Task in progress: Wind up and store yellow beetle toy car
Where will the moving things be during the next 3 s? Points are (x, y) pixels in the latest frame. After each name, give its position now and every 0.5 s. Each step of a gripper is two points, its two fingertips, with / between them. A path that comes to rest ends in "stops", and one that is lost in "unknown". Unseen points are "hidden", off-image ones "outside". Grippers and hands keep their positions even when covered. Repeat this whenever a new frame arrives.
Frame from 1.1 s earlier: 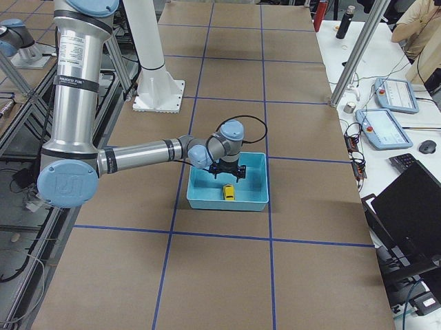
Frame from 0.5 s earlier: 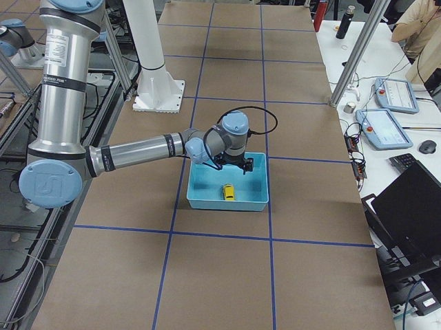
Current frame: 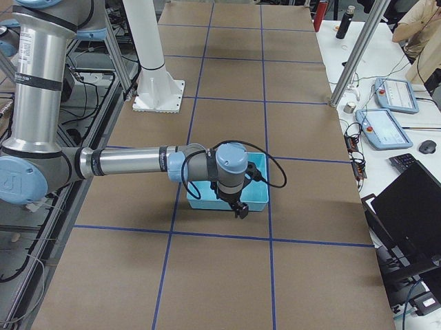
robot's right gripper: (219, 200)/(236, 218) (223, 210)/(223, 235) (233, 212)/(224, 234) (235, 214)/(225, 236) (239, 220)/(234, 244) (245, 217)/(242, 241) (252, 210)/(250, 234)

